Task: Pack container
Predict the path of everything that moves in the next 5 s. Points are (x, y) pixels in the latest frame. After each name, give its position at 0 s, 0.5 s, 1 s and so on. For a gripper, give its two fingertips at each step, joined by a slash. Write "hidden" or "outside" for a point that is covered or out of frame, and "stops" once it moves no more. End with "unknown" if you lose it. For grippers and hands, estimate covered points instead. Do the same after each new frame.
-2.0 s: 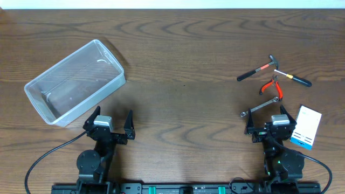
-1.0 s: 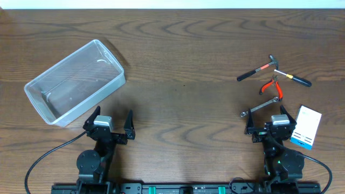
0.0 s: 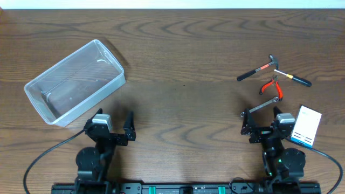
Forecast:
clear plastic container: (75, 82) (75, 82) (75, 82) (76, 82) (92, 81) (135, 83) (135, 83) (136, 83) (152, 78) (168, 73) (174, 72)
robot's left gripper: (103, 109)/(131, 112) (92, 101)/(123, 98) (83, 73)/(106, 68) (93, 59)/(93, 59) (141, 74)/(141, 74) (164, 93)/(166, 93) (47, 84)/(59, 78) (75, 113)/(79, 111) (102, 100)/(107, 98) (120, 83)/(124, 82) (122, 75)/(126, 74)
robot's right gripper: (246, 109)/(273, 107) (240, 95)/(268, 93) (244, 86)/(259, 85) (245, 90)/(258, 90) (245, 89)/(258, 89) (244, 87)/(258, 87) (245, 90)/(259, 89) stops

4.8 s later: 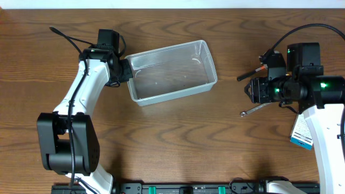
clear plastic container: (171, 72) (177, 72) (177, 72) (170, 76) (161, 79) (164, 79) (169, 79) (173, 79) stops
robot's left gripper: (120, 77)/(124, 76) (139, 63)/(144, 63) (149, 79)/(154, 80) (138, 93)/(142, 93) (127, 85)/(132, 86) (96, 65)/(101, 65) (105, 76)/(108, 75) (126, 71)/(130, 70) (75, 81)/(86, 77) (81, 90)/(100, 85) (87, 90)/(106, 86)
robot's right gripper: (245, 90)/(260, 89) (247, 89)/(262, 88) (248, 91)/(262, 90) (248, 92)/(262, 91) (248, 89)/(262, 88) (249, 89)/(261, 88) (249, 90)/(261, 89) (249, 91)/(261, 89) (272, 80)/(285, 82) (330, 92)/outside (302, 116)/(327, 132)

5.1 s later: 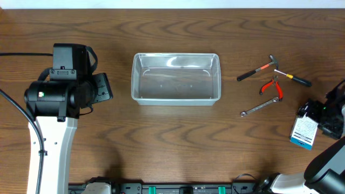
white and blue box: (306, 127) (306, 127) (304, 127) (302, 106) (299, 86) (205, 51) (176, 79) (180, 83) (183, 85) stops
robot's right gripper: (300, 117)/(324, 133) (296, 118)/(320, 132) (294, 119)/(315, 132) (297, 119)/(313, 130) (287, 75)/(308, 80) (190, 55)/(206, 40) (169, 86)/(177, 71) (172, 90)/(180, 75) (182, 50)/(203, 29) (266, 21)/(288, 41) (262, 53)/(273, 73)

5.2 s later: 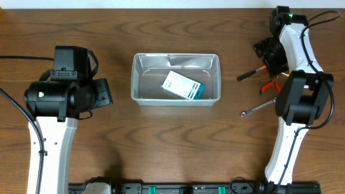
small hammer with black and orange handle: (259, 68) (259, 69) (259, 69) (259, 70) (257, 67) (238, 62) (191, 59) (176, 64) (173, 72) stops
robot's left gripper: (87, 97)/(106, 93) (87, 99)/(106, 95) (87, 99)/(106, 95) (87, 99)/(106, 95) (87, 99)/(106, 95) (87, 99)/(106, 95) (86, 99)/(106, 95) (77, 95)/(98, 92) (55, 94)/(77, 88) stops
robot's right gripper: (261, 57)/(272, 77) (264, 55)/(274, 74) (263, 60)/(271, 74) (265, 65)/(267, 70) (265, 70)/(265, 70) (243, 31)/(244, 31) (174, 48)/(174, 48) (172, 77)/(173, 74) (170, 78)/(175, 63) (275, 21)/(306, 27) (297, 52)/(308, 75)

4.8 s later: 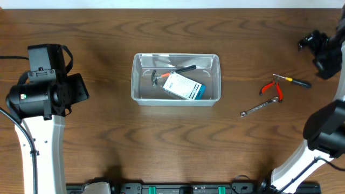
robot's left gripper: (55, 94)/(77, 88) (55, 97)/(78, 91) (56, 100)/(78, 94) (56, 101)/(78, 95) (56, 101)/(78, 95) (57, 104)/(79, 98) (57, 106)/(79, 99) stops
robot's right gripper: (300, 51)/(316, 74) (290, 70)/(294, 93) (294, 73)/(293, 95) (303, 75)/(299, 98) (314, 52)/(317, 77) (302, 67)/(307, 89) (296, 71)/(301, 92) (299, 72)/(304, 93) (296, 75)/(301, 95) (295, 80)/(299, 92) (295, 83)/(296, 88)

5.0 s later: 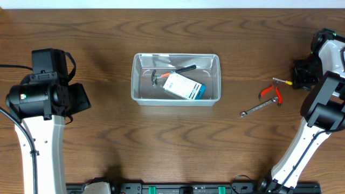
black and yellow screwdriver: (293, 84) (293, 83) (290, 56) (252, 34) (205, 41) (192, 63) (193, 78) (192, 89) (191, 97) (189, 101) (189, 101)
red-handled pliers: (271, 93) (272, 102) (272, 102) hidden (272, 102) stops
robot's right gripper: (295, 83)/(296, 88) (294, 81)/(295, 85) (292, 65)/(293, 67) (251, 13)/(254, 13) (189, 45)/(191, 43) (187, 65)/(189, 63) (195, 84)/(197, 81) (193, 86)/(198, 76) (229, 38)/(254, 17) (291, 53)/(325, 57) (282, 88)/(310, 105)

